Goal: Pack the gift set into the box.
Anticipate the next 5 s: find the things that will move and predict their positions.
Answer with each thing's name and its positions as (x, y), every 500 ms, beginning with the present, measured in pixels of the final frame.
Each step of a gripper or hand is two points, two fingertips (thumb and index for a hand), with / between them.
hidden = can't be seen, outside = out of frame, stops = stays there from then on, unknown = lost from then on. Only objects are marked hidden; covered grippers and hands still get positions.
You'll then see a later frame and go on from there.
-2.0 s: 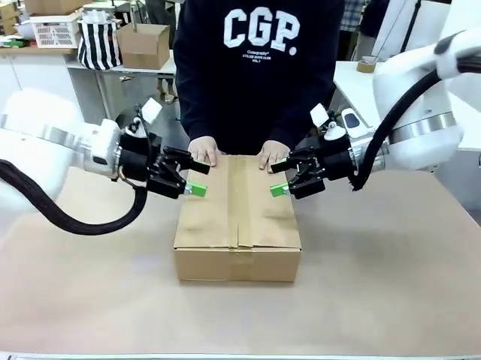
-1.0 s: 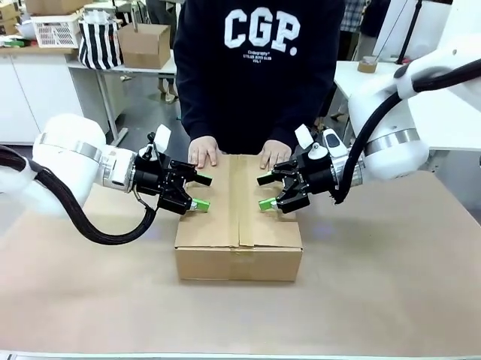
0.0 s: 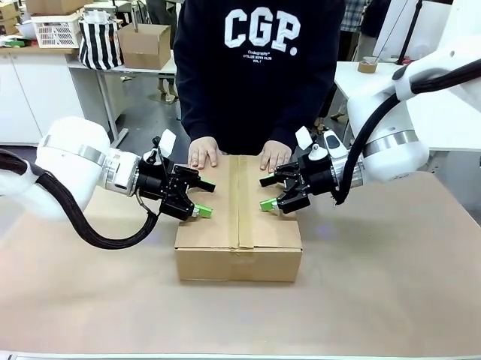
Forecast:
brown packing tape roll: (367, 66) (367, 66) (367, 66) (367, 66) (367, 66) (367, 66) (371, 68) hidden hidden (284, 85) (274, 87)
hand on the left: (221, 154)/(214, 166) (221, 154)/(213, 166) (221, 154)/(214, 166) outside outside outside (284, 135)/(290, 141) (305, 102)/(307, 110) (294, 82)/(297, 87) (283, 61)/(287, 65) (265, 58)/(271, 63)
hand on the right: (259, 155)/(262, 169) (259, 155)/(262, 169) (259, 155)/(262, 169) outside outside (361, 65)/(371, 61) (364, 74)/(375, 61) outside outside (285, 61)/(283, 70) (272, 61)/(269, 75)

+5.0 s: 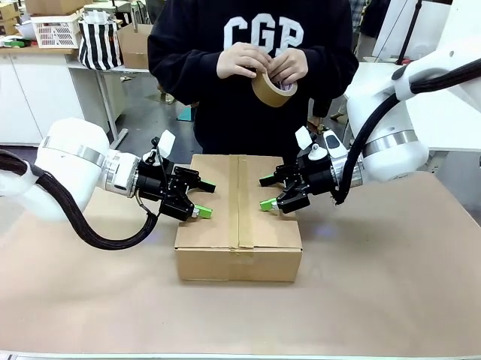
brown packing tape roll: (274, 87) (273, 91) (269, 94) (265, 92) (265, 93) (245, 115) (240, 141) (241, 156) (241, 159) (243, 155) (239, 139)
hand on the left: (265, 58)/(271, 63) (259, 62)/(264, 67) (252, 64)/(258, 58) (249, 65)/(252, 56) (252, 72)/(253, 75) (237, 126)/(241, 137) (239, 208)/(244, 219) (245, 257)/(245, 268) (242, 272)/(246, 277) (256, 145)/(262, 163) (230, 117)/(234, 133)
hand on the right: (272, 61)/(269, 75) (266, 67)/(265, 80) (259, 70)/(261, 84) (257, 65)/(259, 81) (257, 68)/(262, 82) (240, 92)/(252, 108) (236, 123)/(251, 139) (239, 143)/(254, 157) (238, 150)/(254, 162) (245, 138)/(256, 152) (238, 123)/(250, 141)

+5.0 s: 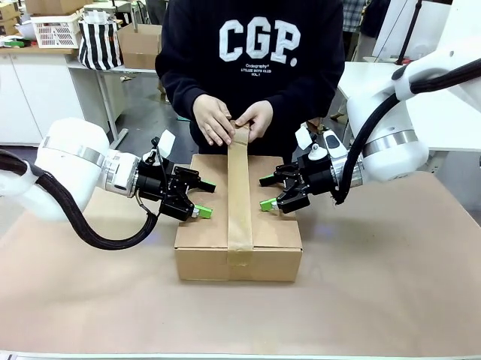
brown packing tape roll: (239, 139) (239, 138) (240, 139) (239, 146) (239, 152) (248, 150) (278, 143) (300, 140) (304, 141) (303, 144) (302, 146)
hand on the left: (230, 117)/(234, 133) (233, 119)/(236, 136) (236, 123)/(239, 140) (238, 136)/(241, 152) (238, 146)/(243, 161) (237, 152)/(244, 163) (247, 170)/(248, 187) (255, 193)/(252, 218) (248, 186)/(247, 209) (235, 160)/(236, 176) (222, 142)/(223, 151)
hand on the right: (238, 123)/(250, 141) (238, 123)/(249, 139) (238, 125)/(249, 138) (239, 136)/(248, 148) (238, 145)/(248, 154) (243, 141)/(257, 151) (273, 131)/(289, 141) (295, 128)/(309, 137) (300, 130)/(312, 138) (300, 134)/(312, 142) (301, 138)/(311, 144)

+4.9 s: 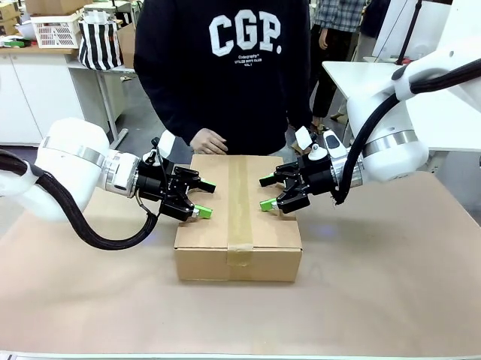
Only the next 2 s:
hand on the left: (225, 140)/(227, 149) (209, 149)/(209, 157) (193, 158)/(190, 164) (191, 160)/(186, 166) (191, 160)/(186, 166)
hand on the right: (301, 138)/(311, 144) outside outside (297, 164)/(303, 169) (295, 164)/(302, 169)
robot's left gripper: (212, 215)/(216, 190) (212, 215)/(216, 190) (212, 213)/(216, 189) (172, 170)/(188, 170) (114, 145)/(141, 169)
robot's right gripper: (260, 186)/(261, 206) (260, 186)/(261, 206) (258, 186)/(259, 206) (269, 154)/(282, 156) (321, 167)/(341, 148)

